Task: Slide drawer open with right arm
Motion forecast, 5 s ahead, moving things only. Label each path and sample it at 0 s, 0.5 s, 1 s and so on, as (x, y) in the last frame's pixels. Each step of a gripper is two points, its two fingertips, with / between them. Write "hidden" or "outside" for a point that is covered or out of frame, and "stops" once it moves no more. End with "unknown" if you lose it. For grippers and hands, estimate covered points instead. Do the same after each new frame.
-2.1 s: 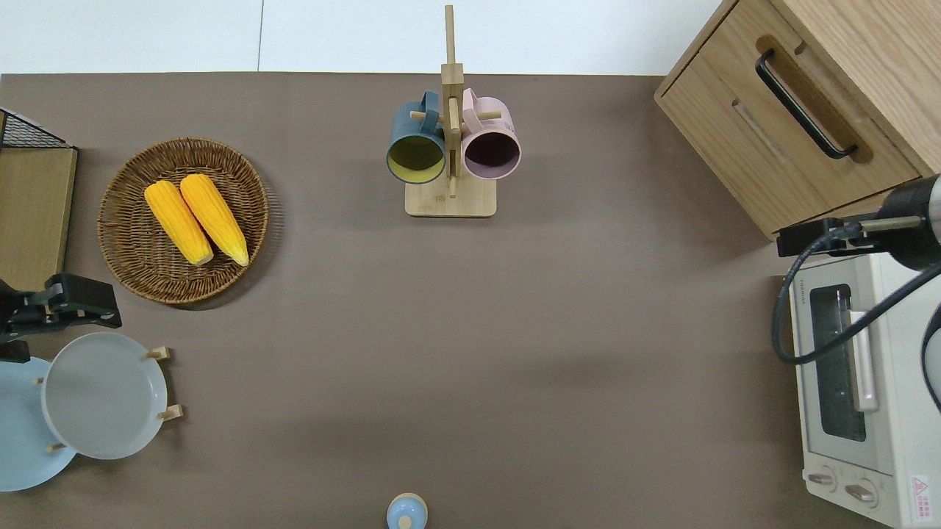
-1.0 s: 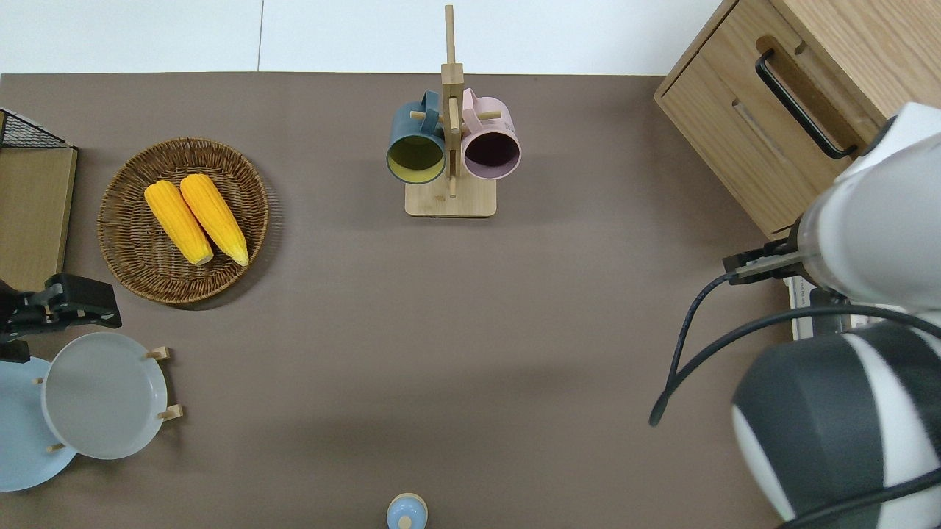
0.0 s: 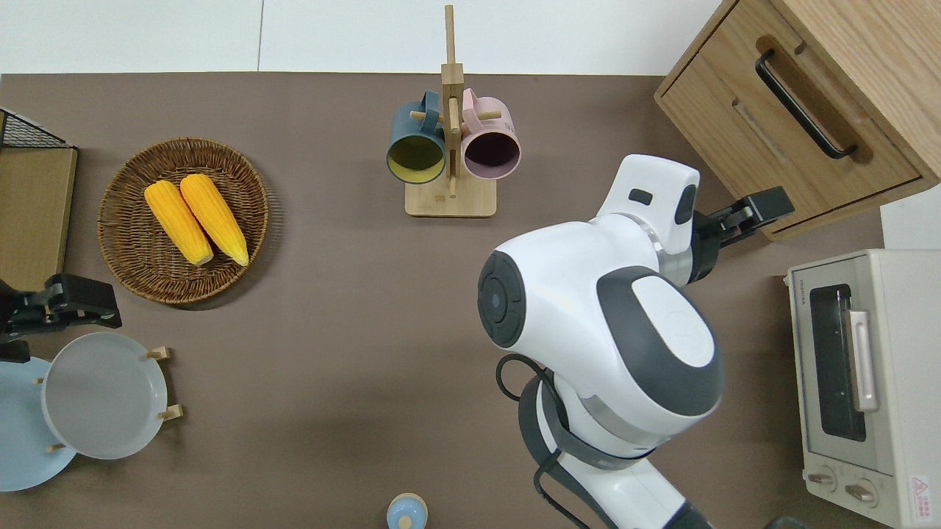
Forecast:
wooden drawer with black handle: (887, 56) (887, 56) (887, 56) (887, 56) (887, 56) (887, 56) (885, 57) (864, 71) (831, 96) (803, 117) (777, 136)
small green packet: hidden hidden hidden hidden hidden hidden hidden (831, 115) (802, 137) (773, 159) (747, 180)
robot's right gripper: (786, 205)/(716, 241) (758, 180)/(707, 214) (772, 149)/(726, 184) (802, 115)/(754, 152) (837, 88)/(785, 126) (839, 84)/(792, 116) (820, 96)/(808, 104) (796, 115)/(786, 121) (754, 147)/(745, 153) (721, 174)/(713, 179) (694, 197)/(686, 202)

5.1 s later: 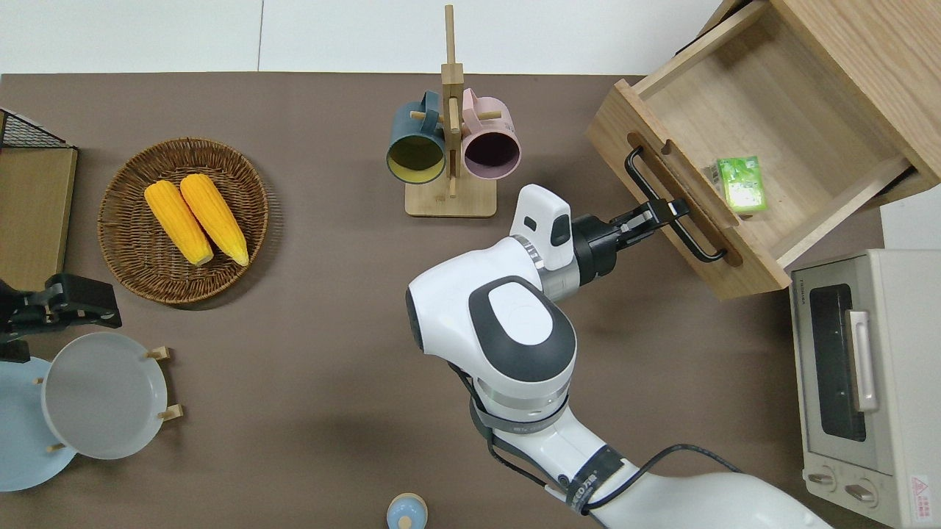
wooden drawer with black handle: (770, 141) (755, 154) (745, 160) stops
small green packet: (740, 185) (724, 198) (715, 206) stops
robot's right gripper: (687, 204)/(679, 208) (664, 225)/(657, 229) (659, 228)/(651, 232) (664, 233)/(644, 243) (675, 234)/(630, 252) (641, 261)/(599, 276) (622, 287)/(578, 301) (653, 300)/(578, 306) (744, 305)/(652, 306) (832, 298)/(745, 294) (886, 285)/(804, 273)

